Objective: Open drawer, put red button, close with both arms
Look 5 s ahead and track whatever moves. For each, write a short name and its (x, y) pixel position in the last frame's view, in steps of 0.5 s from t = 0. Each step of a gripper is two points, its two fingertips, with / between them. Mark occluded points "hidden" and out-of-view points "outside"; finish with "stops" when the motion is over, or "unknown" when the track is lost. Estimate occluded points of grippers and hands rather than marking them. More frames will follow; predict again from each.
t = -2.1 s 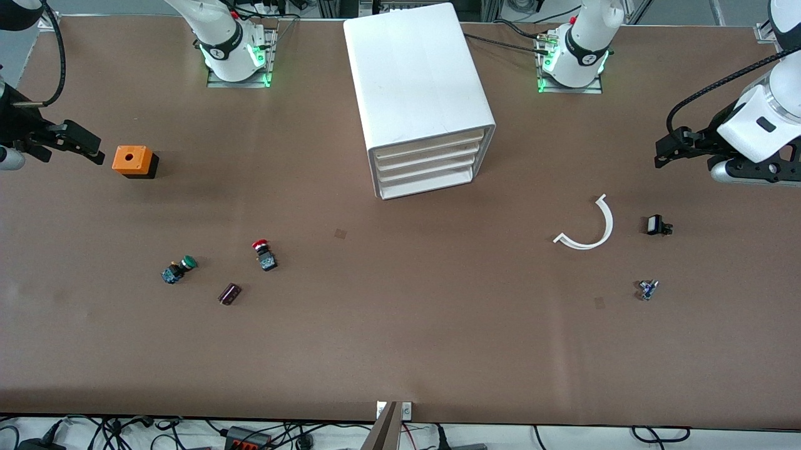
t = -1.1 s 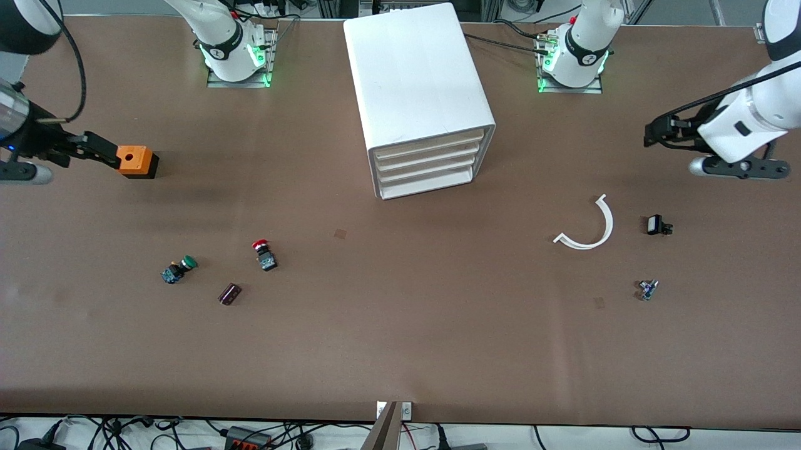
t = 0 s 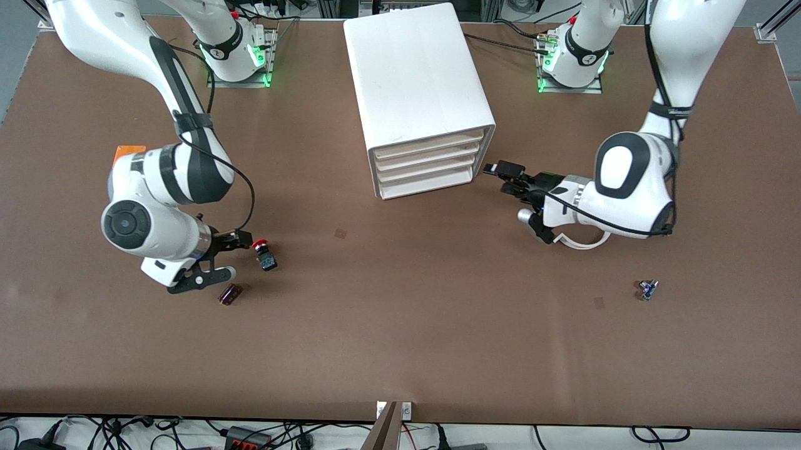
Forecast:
red push button: (265, 255) (265, 255) (265, 255) (265, 255) (265, 255) (266, 255) (325, 225) (381, 199) (406, 191) (431, 183) (430, 187)
white cabinet drawer: (418, 103) (418, 103) (418, 103) (419, 108) (424, 130) (428, 149) stops
robot's left gripper: (484, 169)/(500, 187) (462, 159)/(469, 179) (451, 149)/(456, 166) (450, 153)/(451, 156) (458, 180)/(459, 183) (465, 201)/(466, 210) (517, 209)/(526, 230) (572, 194)/(601, 211) (625, 201)/(669, 210) (625, 226)/(669, 236) (625, 227)/(669, 236)
robot's right gripper: (207, 254)/(244, 245) (228, 268)/(261, 257) (242, 268)/(274, 256) (247, 265)/(278, 253) (256, 262)/(270, 256) (246, 275)/(262, 268) (303, 252)/(321, 243) (386, 211)/(404, 204) (415, 200)/(431, 194) (421, 197)/(437, 193) (417, 195)/(444, 188)

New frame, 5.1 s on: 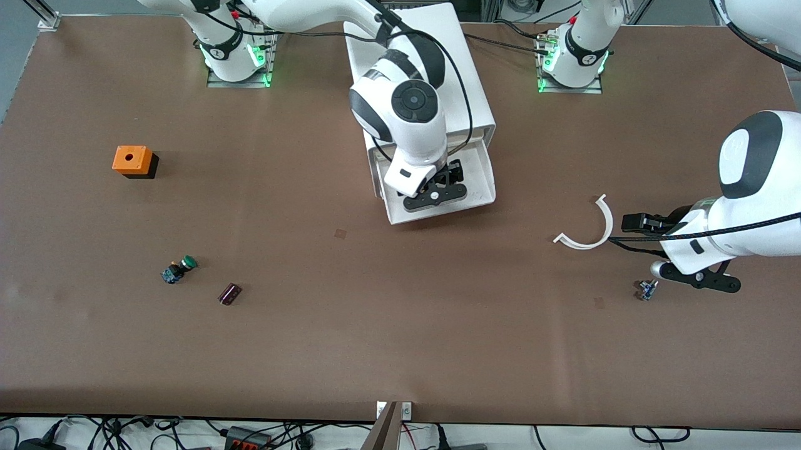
red push button: (429, 189) (429, 189) (429, 189) (429, 186) (427, 177) (423, 156) (421, 152) stops
white cabinet drawer: (429, 154) (429, 154) (429, 154) (429, 151) (427, 141) (422, 117) (419, 109) stops
robot's left gripper: (625, 227)/(669, 236) (588, 244)/(631, 247) (483, 249)/(521, 248) (447, 231)/(482, 231) (425, 207)/(459, 203) (424, 179)/(458, 176) (421, 168)/(454, 166) (446, 196)/(481, 191) (548, 230)/(589, 230) (622, 209)/(668, 217) (666, 168)/(718, 177)
robot's right gripper: (412, 197)/(446, 189) (295, 228)/(339, 228) (195, 249)/(240, 251) (110, 248)/(158, 249) (28, 219)/(79, 223) (29, 202)/(80, 203) (38, 185)/(88, 186) (55, 170)/(102, 171) (48, 164)/(97, 165) (50, 156)/(98, 157) (49, 156)/(98, 157)

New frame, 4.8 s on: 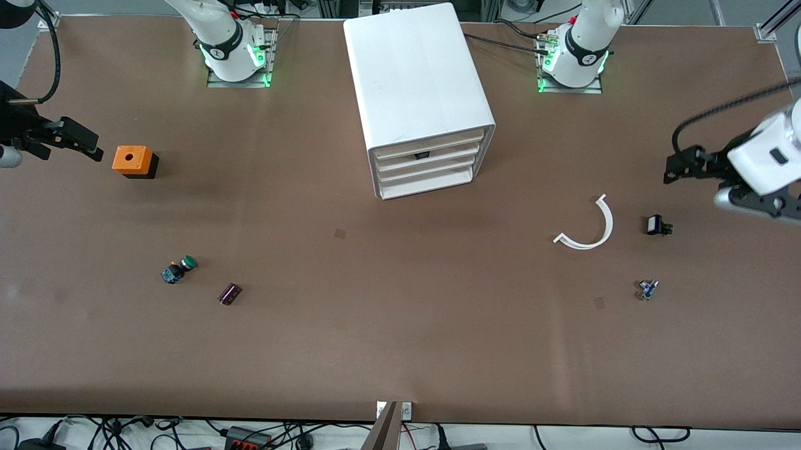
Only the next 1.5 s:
robot's left gripper: (665, 181)/(715, 192) (663, 168)/(714, 172) stops

